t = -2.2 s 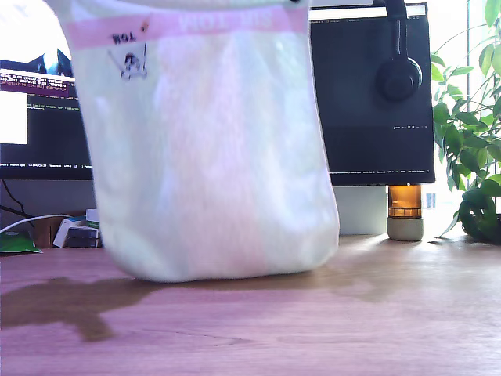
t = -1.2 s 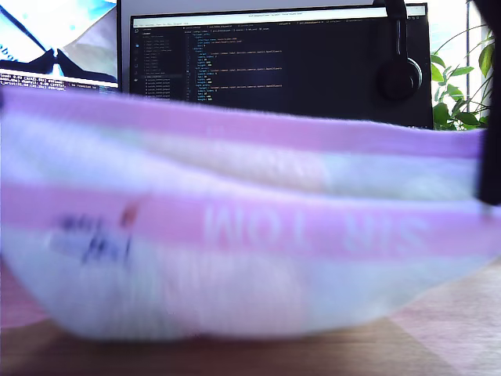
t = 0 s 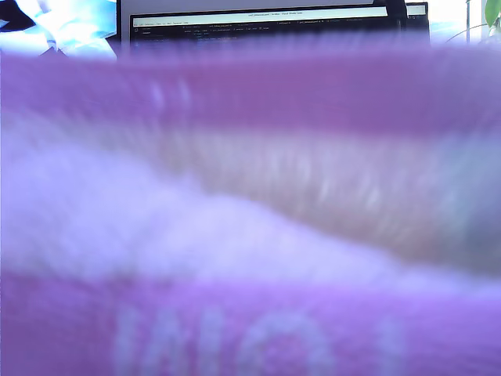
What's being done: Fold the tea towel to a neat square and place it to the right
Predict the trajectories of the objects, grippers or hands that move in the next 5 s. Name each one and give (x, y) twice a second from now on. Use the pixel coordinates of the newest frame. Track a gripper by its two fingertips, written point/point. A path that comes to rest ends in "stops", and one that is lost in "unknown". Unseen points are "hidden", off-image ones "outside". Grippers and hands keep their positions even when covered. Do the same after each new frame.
pastel striped tea towel: (250, 247) (247, 264) (243, 282) (240, 299) (240, 305) (241, 312) stops
left gripper: outside outside outside (142, 216)/(147, 209) (148, 234)/(153, 227) (154, 251)/(160, 245) (151, 235)/(156, 229) (147, 219)/(153, 213) (147, 235)/(153, 228) (148, 271)/(156, 262) (137, 304)/(147, 294)
right gripper: outside outside outside (346, 234)/(341, 229) (346, 248)/(341, 242) (346, 262)/(341, 256) (346, 239)/(340, 234) (345, 217)/(339, 212) (351, 230)/(344, 224) (362, 265)/(352, 257) (368, 300)/(357, 291)

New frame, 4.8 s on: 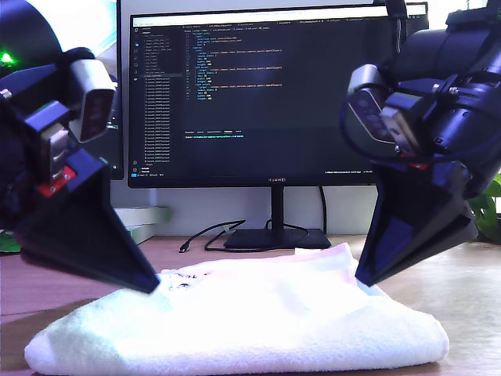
left gripper: (149, 293)/(158, 283) (119, 322)/(129, 311) (123, 339)/(132, 330) (116, 342)/(126, 334) (103, 320)/(113, 312) (106, 277)/(115, 269) (110, 197)/(117, 190) (96, 150)/(104, 142) (86, 186)/(107, 162) (39, 319)/(85, 266) (53, 340)/(82, 301)
right gripper: (368, 286)/(357, 277) (368, 321)/(358, 313) (393, 353)/(382, 345) (376, 309)/(365, 303) (356, 286)/(345, 279) (330, 268)/(320, 262) (326, 174)/(319, 168) (378, 123)/(372, 116) (392, 180)/(375, 159) (426, 313)/(386, 263) (423, 333)/(381, 280)

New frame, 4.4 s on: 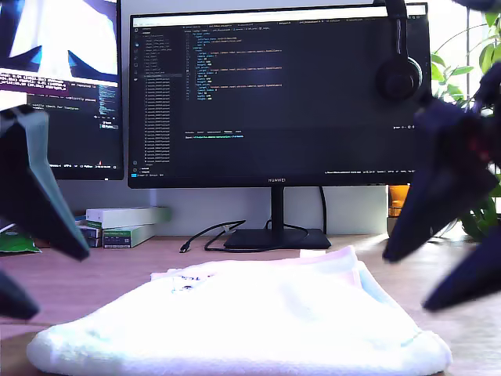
pastel striped tea towel: (245, 317) (244, 317) (244, 317) (242, 313) (238, 298) (234, 283) (231, 267) (228, 271) (241, 283) (250, 305) (247, 313)
left gripper: (35, 313)/(85, 256) (49, 334)/(83, 290) (63, 355)/(81, 325) (80, 352)/(86, 333) (103, 298)/(110, 280) (126, 243)/(133, 228) (139, 190)/(147, 175) (112, 188)/(121, 172) (38, 207)/(56, 185) (19, 233)/(44, 204) (93, 251)/(105, 232)
right gripper: (427, 307)/(387, 258) (424, 327)/(383, 275) (421, 347)/(378, 292) (419, 360)/(376, 303) (422, 358)/(382, 302) (424, 356)/(389, 302) (427, 357)/(403, 299) (435, 358)/(433, 305) outside outside (434, 308)/(426, 286)

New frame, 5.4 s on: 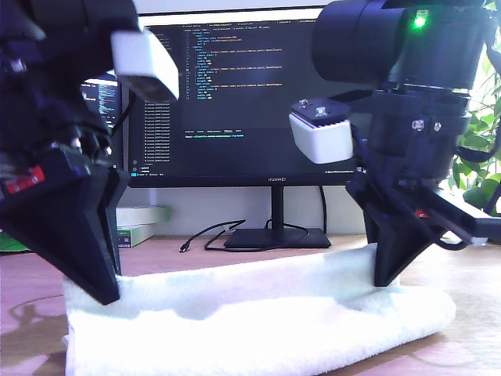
pastel striped tea towel: (247, 315) (236, 304) (225, 296) (217, 293) (207, 305) (206, 310) stops
left gripper: (110, 304)/(121, 287) (103, 299)/(114, 284) (97, 290)/(107, 276) (90, 288)/(101, 274) (87, 293)/(97, 279) (97, 264)/(106, 252) (110, 226)/(117, 218) (116, 184)/(122, 177) (114, 165)/(120, 159) (117, 284)/(124, 277) (126, 320)/(134, 314)
right gripper: (381, 287)/(374, 270) (350, 255)/(345, 239) (326, 240)/(326, 223) (311, 233)/(312, 217) (307, 266)/(309, 253) (302, 228)/(301, 218) (296, 171)/(293, 162) (312, 122)/(308, 115) (353, 118)/(349, 112) (351, 252)/(346, 246) (322, 285)/(317, 280)

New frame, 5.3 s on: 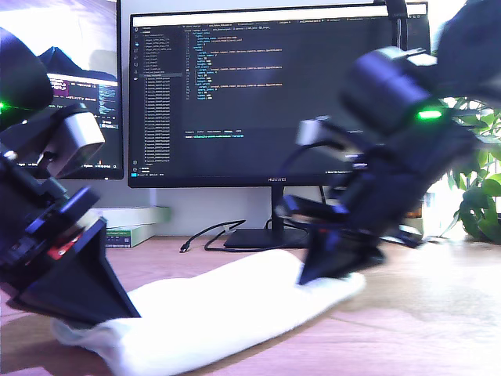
left gripper: (133, 324)/(142, 317) (143, 331)/(151, 324) (156, 329)/(164, 322) (164, 311)/(171, 304) (150, 226)/(157, 219) (132, 189)/(139, 183) (111, 159)/(117, 151) (127, 191)/(134, 182) (161, 254)/(168, 244) (165, 292)/(171, 282) (161, 310)/(167, 301)
right gripper: (304, 286)/(298, 282) (281, 280)/(276, 277) (253, 276)/(248, 273) (235, 257)/(231, 253) (258, 179)/(253, 173) (290, 146)/(286, 139) (371, 180)/(365, 172) (379, 210)/(369, 190) (357, 259)/(341, 222) (333, 310)/(308, 259) (307, 354)/(279, 295)

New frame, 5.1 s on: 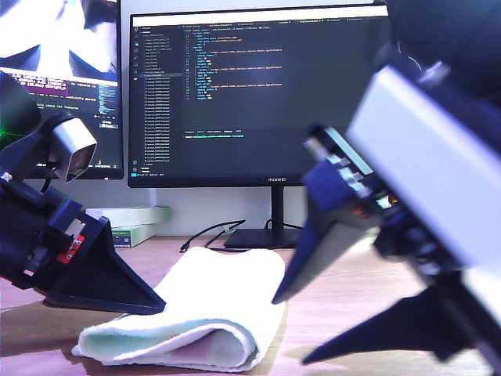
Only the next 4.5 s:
pastel striped tea towel: (202, 312) (204, 312) (205, 312) (207, 312) (207, 312) (205, 311) (200, 309) (194, 307) (189, 309) (188, 310)
right gripper: (302, 362)/(273, 302) (301, 361)/(270, 304) (299, 360)/(267, 306) (298, 360)/(264, 307) (296, 364)/(262, 308) (284, 368)/(252, 306) (236, 363)/(219, 298) (219, 354)/(211, 293) (202, 362)/(198, 307) (197, 363)/(198, 327)

